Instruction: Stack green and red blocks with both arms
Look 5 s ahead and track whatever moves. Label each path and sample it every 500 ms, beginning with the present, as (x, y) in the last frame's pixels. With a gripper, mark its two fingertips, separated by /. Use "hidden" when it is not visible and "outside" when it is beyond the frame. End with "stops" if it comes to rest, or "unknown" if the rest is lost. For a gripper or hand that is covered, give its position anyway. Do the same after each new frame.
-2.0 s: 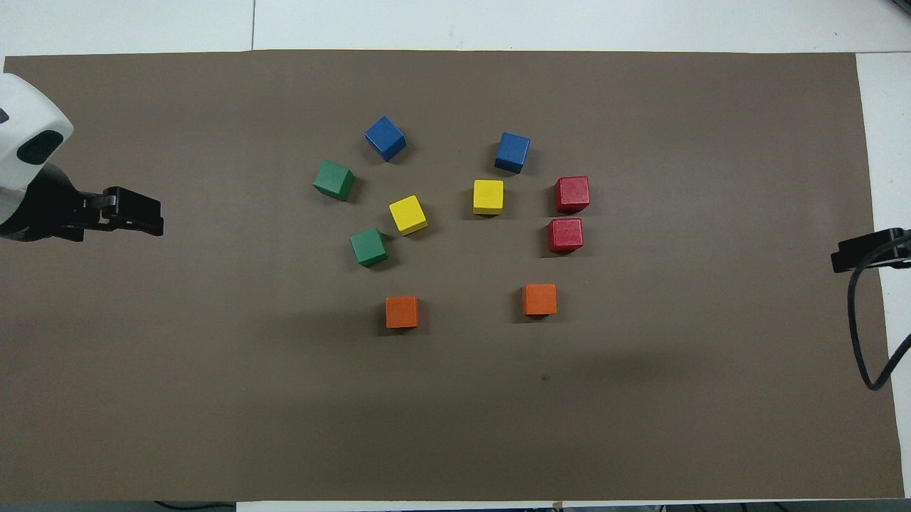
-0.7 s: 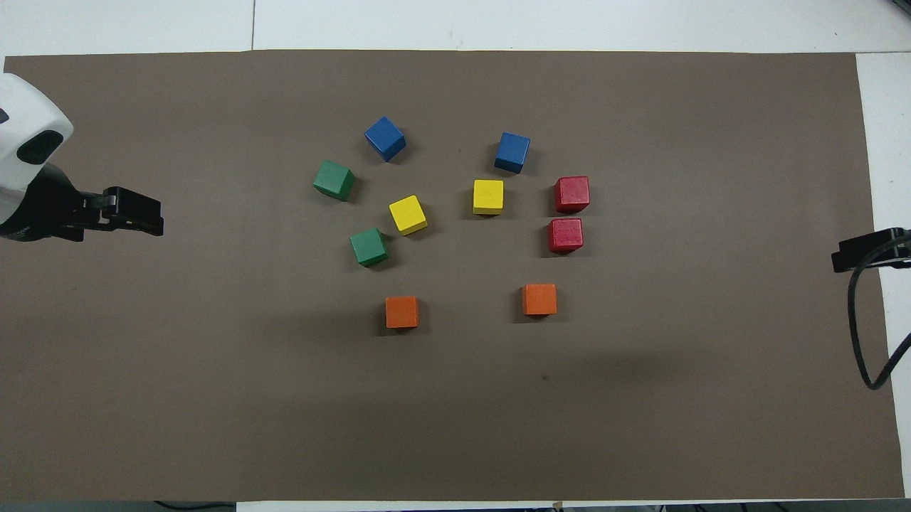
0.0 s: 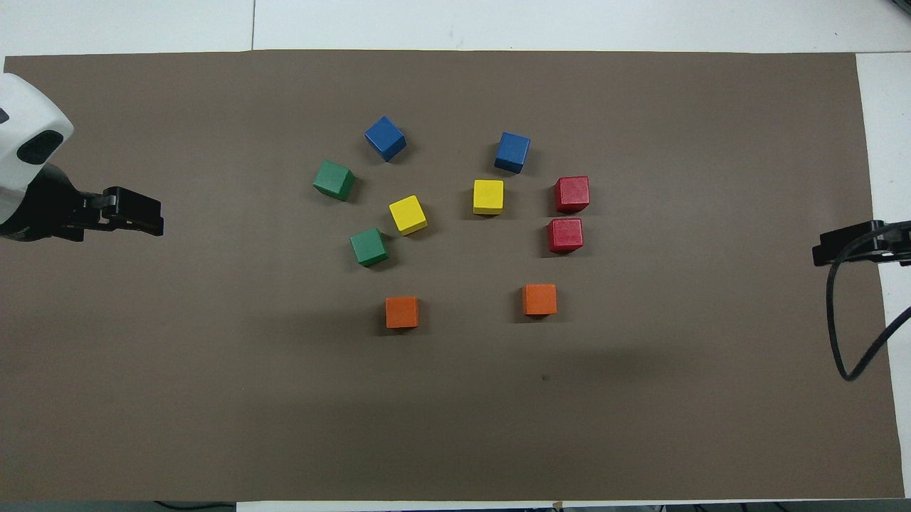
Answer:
robot's left gripper: (155, 225)/(79, 231) (153, 225)/(77, 231) (155, 225)/(80, 236) (240, 215)/(172, 237) (321, 178)/(273, 209) (329, 153)/(287, 186) (332, 145)/(295, 181) (344, 147)/(309, 182) (344, 154)/(311, 190) (346, 159)/(314, 195) (342, 168)/(324, 189)
robot's right gripper: (902, 256)/(821, 256) (850, 227)/(773, 225) (787, 203)/(715, 201) (747, 203)/(677, 202) (674, 206)/(608, 202) (650, 202)/(588, 199) (634, 213)/(575, 206) (619, 221)/(564, 214) (597, 229)/(544, 223) (595, 240)/(544, 234) (595, 241)/(545, 237)

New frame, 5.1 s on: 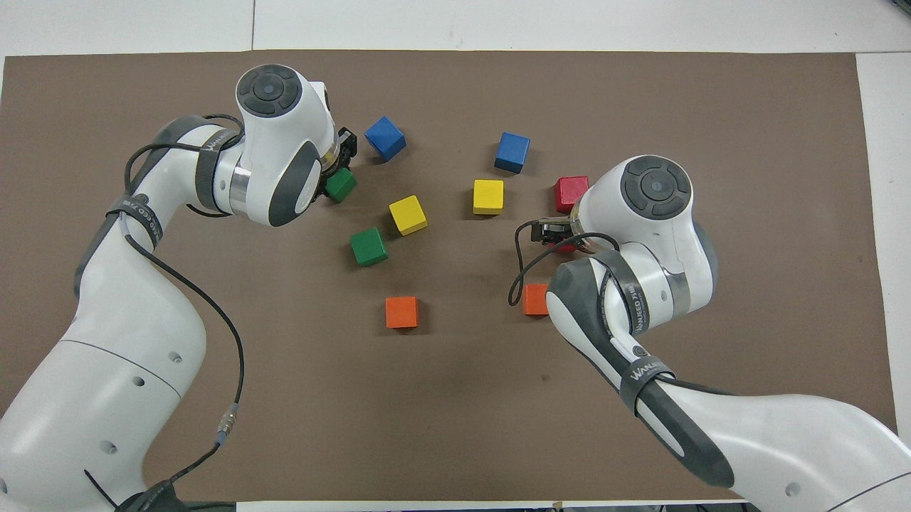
green block: (339, 183) (253, 173) (185, 198) (173, 211) (186, 217) (188, 219) (191, 220) (191, 220) (191, 220) hidden hidden
red block: (565, 235) (565, 235) (566, 235) (585, 225) (657, 207) (754, 223) (741, 234) (735, 233) stops
robot's left gripper: (342, 168)/(324, 189) (270, 161)/(243, 174) (197, 198)/(166, 199) (192, 209)/(163, 208) (202, 207)/(175, 210) (204, 211)/(176, 212) (206, 215)/(178, 215) (209, 212)/(166, 212) (203, 182)/(151, 191) (301, 175)/(249, 193) (380, 203)/(329, 221)
robot's right gripper: (597, 241)/(547, 238) (596, 241)/(546, 238) (588, 242)/(551, 239) (592, 239)/(561, 237) (693, 198)/(660, 198) (776, 230)/(745, 232) (761, 241)/(731, 243) (753, 240)/(724, 241) (752, 239)/(722, 240) (747, 241)/(718, 241) (756, 239)/(706, 240)

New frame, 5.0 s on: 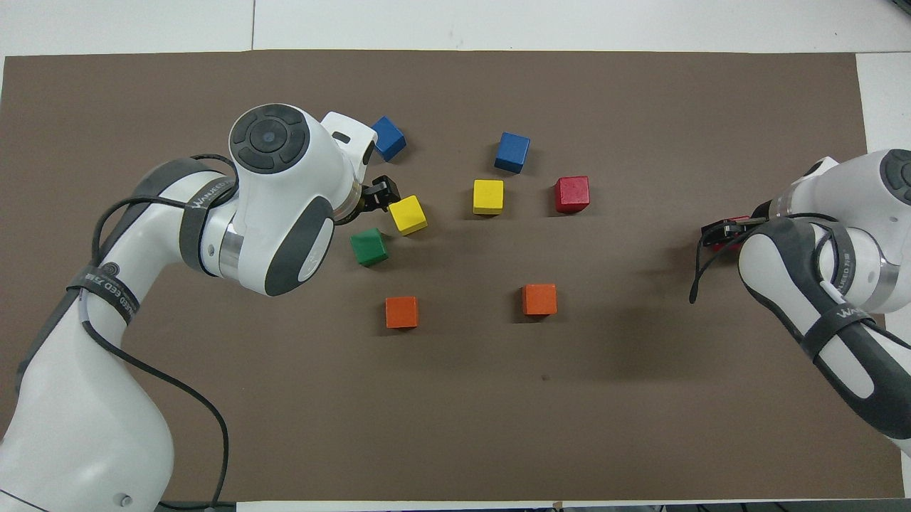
robot's left gripper: (381, 203)/(330, 222) (385, 224)/(335, 241) (386, 228)/(338, 246) (390, 234)/(344, 254) (394, 235)/(349, 256) (394, 235)/(349, 256) (393, 232)/(349, 253) (392, 231)/(348, 253) (392, 232)/(348, 253) (392, 238)/(357, 254) (394, 244)/(368, 255)
robot's right gripper: (756, 239)/(706, 239) (775, 221)/(722, 222) (756, 164)/(696, 166) (678, 139)/(620, 140) (609, 154)/(555, 155) (601, 158)/(548, 157) (597, 177)/(547, 176) (596, 185)/(547, 185) (595, 192)/(547, 192) (585, 195)/(558, 195) (625, 162)/(594, 160)

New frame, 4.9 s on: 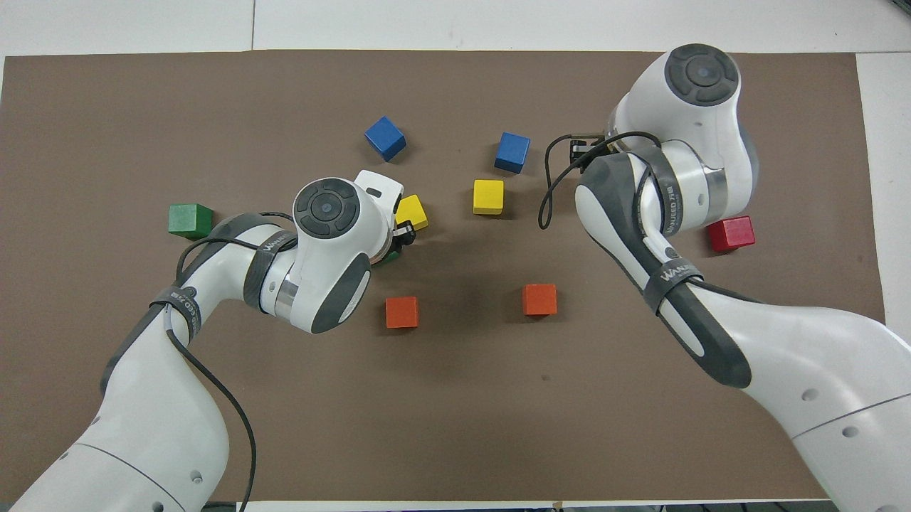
green block: (383, 247) (375, 248) (298, 239) (170, 229) (148, 216) (169, 212) stops
red block: hidden (672, 156) (733, 194) (744, 228) stops
robot's left gripper: (395, 244)/(369, 255) (389, 245)/(362, 255) (317, 237)/(287, 245) (194, 229)/(161, 234) (167, 218)/(135, 220) (187, 211)/(158, 214) (190, 211)/(161, 214) stops
robot's right gripper: (616, 168)/(586, 166) (688, 153)/(655, 153) (743, 193)/(711, 196) (760, 221)/(730, 225) (753, 231)/(724, 235) stops

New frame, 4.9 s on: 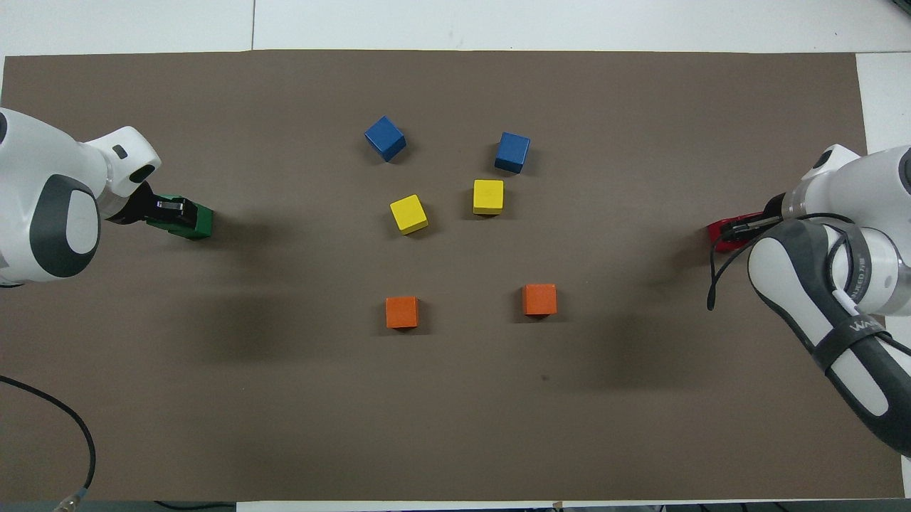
robot's left gripper: (190, 218)/(160, 217) (191, 218)/(158, 216) (190, 210)/(138, 207) (154, 211)/(95, 208) (121, 228)/(52, 234) (128, 231)/(59, 237) (133, 228)/(61, 232) (128, 227)/(56, 232) (125, 228)/(51, 233) stops
robot's right gripper: (755, 228)/(726, 234) (758, 227)/(721, 234) (767, 225)/(716, 234) (777, 210)/(725, 219) (799, 178)/(742, 188) (827, 155)/(762, 165) (855, 196)/(784, 204) (850, 201)/(776, 212) (819, 202)/(745, 216) (850, 212)/(774, 222) (857, 221)/(781, 228)

